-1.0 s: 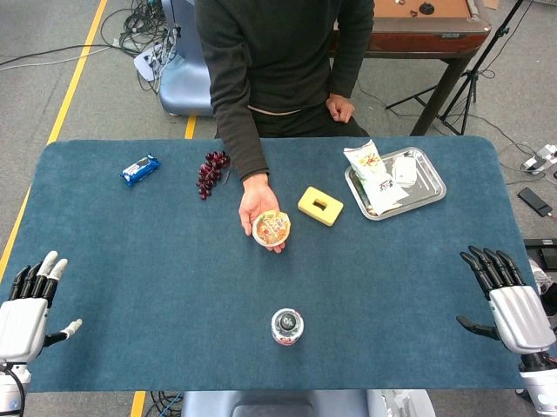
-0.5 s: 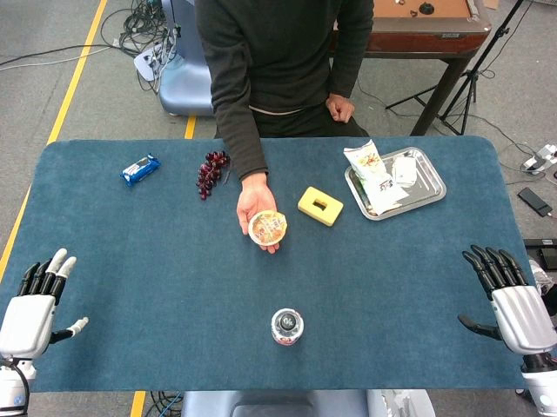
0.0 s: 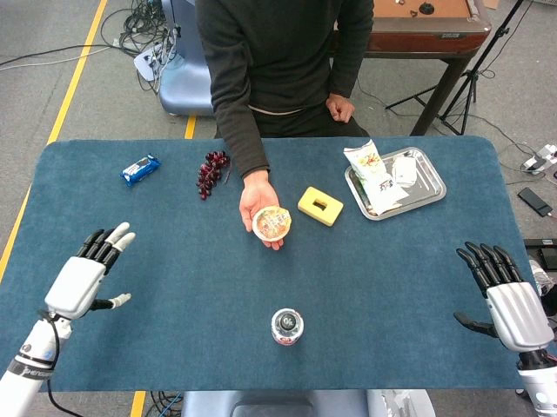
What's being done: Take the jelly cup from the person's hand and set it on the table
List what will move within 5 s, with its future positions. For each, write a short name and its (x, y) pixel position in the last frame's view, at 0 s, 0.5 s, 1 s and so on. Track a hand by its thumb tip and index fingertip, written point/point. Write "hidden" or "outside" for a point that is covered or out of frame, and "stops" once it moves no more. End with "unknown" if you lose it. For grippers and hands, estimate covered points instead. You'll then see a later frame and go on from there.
orange jelly cup: (272, 223) (272, 224) (273, 224) (273, 224) (272, 224) (263, 226) (238, 230) (207, 247) (201, 255) stops
left robot hand: (130, 296)/(134, 235) (187, 276)/(209, 219) (231, 266)/(264, 214) (254, 258)/(292, 211) (264, 254)/(300, 213) (258, 252)/(287, 216) (237, 253)/(260, 218) (207, 268)/(227, 234) (199, 277)/(220, 241) (188, 272)/(216, 223) (145, 264)/(152, 206)
right robot hand: (454, 314)/(457, 249) (453, 314)/(454, 249) (452, 313)/(453, 249) (456, 313)/(457, 249) (463, 315)/(466, 251) (467, 316)/(471, 251) (465, 316)/(469, 252) (459, 315)/(461, 251) (461, 315)/(463, 252) stops

